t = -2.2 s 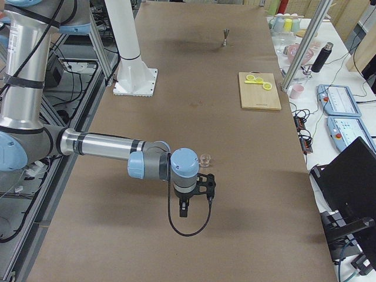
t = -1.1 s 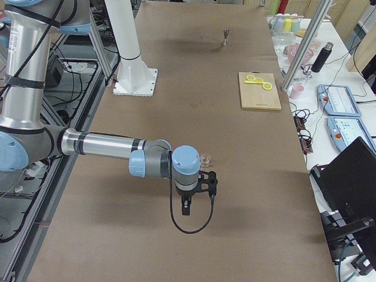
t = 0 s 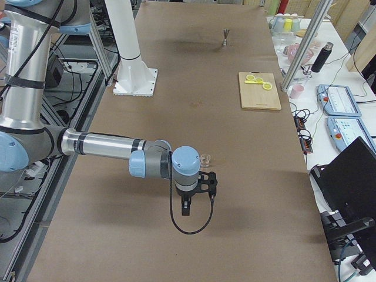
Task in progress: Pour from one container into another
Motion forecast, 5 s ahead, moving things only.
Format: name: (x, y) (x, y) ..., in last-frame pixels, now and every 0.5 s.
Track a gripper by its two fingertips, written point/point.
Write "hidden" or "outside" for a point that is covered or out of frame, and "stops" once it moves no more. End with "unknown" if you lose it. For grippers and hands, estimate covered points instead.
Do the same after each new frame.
robot's left gripper: outside/(215, 2) outside/(216, 2) outside/(217, 2) outside/(218, 2) outside/(219, 1) outside outside/(226, 0) (227, 1)/(228, 6) (226, 7)/(228, 13) (224, 13)/(227, 19) (222, 19)/(226, 25)
robot's right gripper: (187, 189)/(187, 211) (188, 189)/(187, 210) (188, 189)/(187, 210) (188, 189)/(187, 210) (189, 185)/(189, 207) (195, 180)/(198, 200) (199, 169)/(205, 188) (195, 161)/(202, 179) (191, 155)/(199, 172) (190, 155)/(198, 172) (192, 165)/(202, 181)

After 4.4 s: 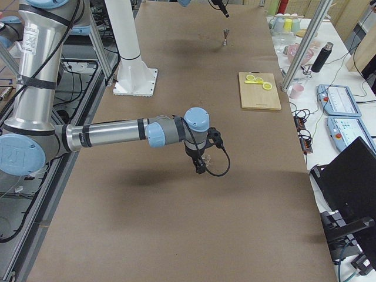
robot's left gripper: (224, 12)/(227, 18) (222, 18)/(226, 24) (222, 23)/(226, 28) (222, 28)/(227, 33) (223, 31)/(228, 37) (224, 34)/(229, 40) stops
robot's right gripper: (190, 155)/(198, 171) (191, 163)/(201, 179) (192, 164)/(202, 180) (193, 153)/(202, 169) (192, 149)/(202, 163) (193, 148)/(204, 161) (192, 148)/(202, 161) (194, 154)/(204, 167) (196, 155)/(206, 167) stops

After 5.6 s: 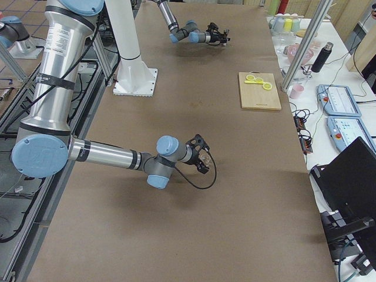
small clear glass cup: (205, 160) (205, 160) (205, 160) (205, 160) (205, 160) (205, 160) (205, 160) (205, 159) (205, 157) (212, 148) (216, 132)
steel jigger: (226, 38) (226, 38) (226, 37) (226, 36) (223, 34) (218, 32) (215, 31) (214, 34) (213, 37) (214, 40) (219, 45)
robot's left gripper: (225, 36)/(229, 40) (227, 37)/(229, 40) (227, 37)/(229, 39) (228, 36)/(229, 38) (226, 31)/(227, 32) (222, 31)/(223, 32) (217, 33)/(218, 34) (217, 34)/(218, 36) (216, 41)/(216, 43) (218, 46)/(217, 48) (224, 53)/(222, 55)
robot's right gripper: (199, 156)/(208, 169) (198, 151)/(207, 164) (196, 155)/(205, 168) (199, 155)/(209, 167) (201, 154)/(211, 166) (200, 157)/(210, 168) (201, 157)/(211, 168) (204, 158)/(210, 165) (204, 156)/(210, 162) (215, 142)/(222, 147) (219, 123)/(226, 128)

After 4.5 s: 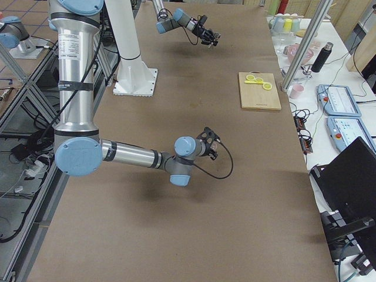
small clear glass cup: (213, 147) (216, 130) (220, 114) (220, 104) (220, 95) (218, 88) (214, 84) (213, 81) stops
steel jigger: (214, 40) (219, 45) (224, 50) hidden hidden hidden hidden hidden (213, 82) stops
robot's left gripper: (219, 47)/(218, 49) (224, 53)/(222, 55) (227, 60)/(224, 62) (225, 70)/(222, 71) (224, 76)/(220, 77) (220, 82)/(217, 83) (218, 85)/(215, 85) (217, 87)/(214, 87) stops
robot's right gripper: (216, 140)/(223, 146) (219, 121)/(226, 126) (218, 107)/(225, 111) (221, 97)/(228, 100) (219, 93)/(226, 96) (216, 89)/(223, 92) (211, 86)/(218, 88) (209, 82)/(217, 84) stops

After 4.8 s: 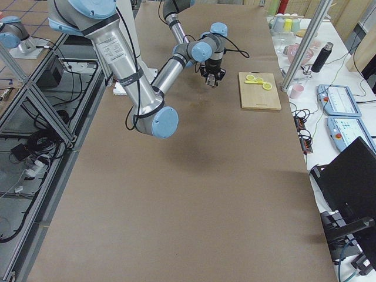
small clear glass cup: (211, 79) (212, 78) (213, 77) (214, 77) (214, 77) (214, 77) (215, 77) (217, 80) (219, 82) (220, 92) (221, 106)
steel jigger: (213, 82) (213, 82) (213, 82) (212, 82) (212, 82) (212, 82) (212, 82) (212, 81) (212, 81) (213, 72) (214, 61)
robot's left gripper: (216, 87)/(213, 88) (216, 87)/(213, 88) (215, 88)/(212, 88) (215, 88)/(212, 88) (214, 88)/(211, 88) (214, 88)/(211, 88) (214, 88)/(211, 88) (213, 88)/(210, 88) (214, 87)/(210, 87) (215, 80)/(212, 81) (216, 69)/(213, 70)
robot's right gripper: (207, 83)/(214, 85) (207, 82)/(214, 84) (208, 81)/(216, 83) (209, 80)/(216, 83) (209, 80)/(216, 83) (208, 81)/(216, 83) (209, 79)/(216, 82) (210, 80)/(218, 82) (215, 85)/(223, 87) (220, 95)/(228, 98) (220, 106)/(228, 109)

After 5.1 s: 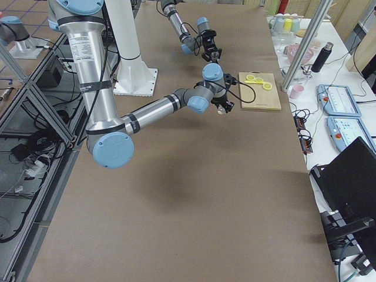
small clear glass cup: (222, 109) (222, 121) (222, 134) (223, 141) (224, 145) (225, 149) stops
steel jigger: (214, 59) (212, 48) (209, 37) (212, 32) (215, 28) (218, 27) (220, 29) (221, 31) (222, 31) (224, 29) (225, 28)
robot's left gripper: (216, 67)/(213, 68) (214, 57)/(211, 58) (211, 44)/(209, 45) (216, 33)/(214, 34) (221, 28)/(219, 30) (222, 30)/(222, 32) (224, 33)/(224, 35) (224, 34)/(225, 35) (224, 34)/(225, 35) (225, 32)/(226, 34) (227, 29)/(228, 30)
robot's right gripper: (220, 109)/(227, 112) (219, 122)/(225, 126) (220, 136)/(226, 141) (222, 146)/(228, 152) (226, 148)/(232, 154) (224, 148)/(229, 154) (223, 148)/(228, 154) (224, 146)/(229, 152) (219, 142)/(229, 153) (221, 141)/(231, 152) (221, 142)/(232, 154)

